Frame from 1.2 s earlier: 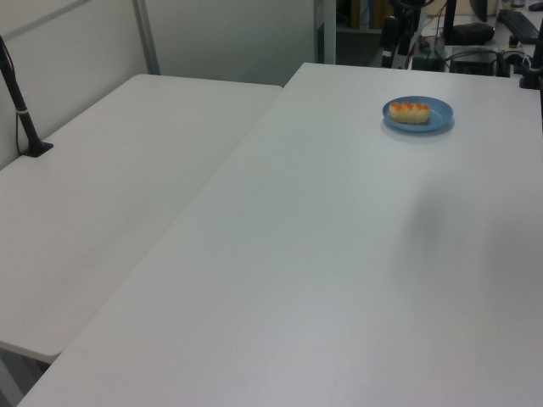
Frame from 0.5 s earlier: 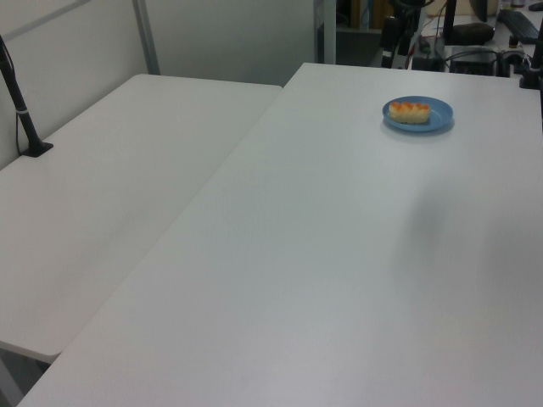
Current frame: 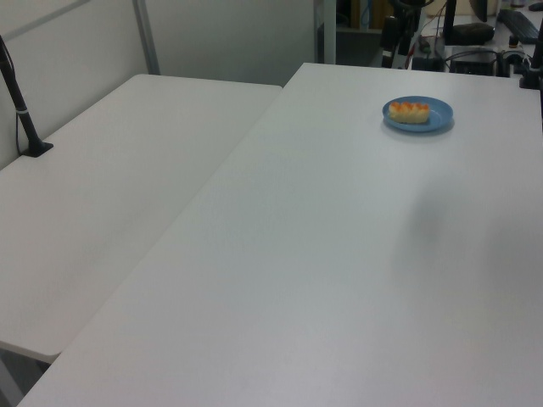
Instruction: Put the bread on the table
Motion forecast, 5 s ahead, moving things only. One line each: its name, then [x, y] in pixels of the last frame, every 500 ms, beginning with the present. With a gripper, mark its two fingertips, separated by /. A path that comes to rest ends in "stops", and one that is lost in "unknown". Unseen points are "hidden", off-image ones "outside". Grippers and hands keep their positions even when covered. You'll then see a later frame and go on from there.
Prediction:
gripper: [402, 56]/[388, 68] [402, 55]/[388, 67] [403, 55]/[388, 67] [403, 56]/[388, 67] [402, 56]/[388, 68] [403, 56]/[388, 68] [403, 56]/[388, 68] [404, 52]/[390, 66] [419, 34]/[416, 49] [427, 50]/[424, 65] [423, 81]/[418, 97]

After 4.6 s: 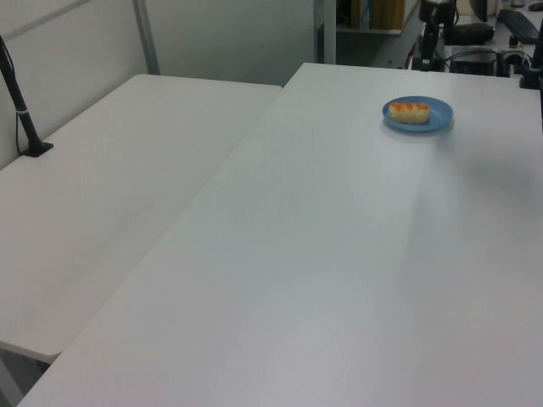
yellow bread with orange top: [409, 113] [409, 113] [409, 113] [409, 104] [422, 86] [445, 76] [450, 80] [447, 84] [449, 92] stops
gripper: [427, 56]/[424, 72] [424, 84]/[419, 100] [425, 103]/[420, 120] [423, 109]/[418, 118] [431, 84]/[426, 93] [465, 74]/[461, 84] [463, 77]/[460, 87] [461, 82]/[458, 92] [465, 87]/[460, 101] [473, 71]/[466, 88] [470, 28]/[458, 36]

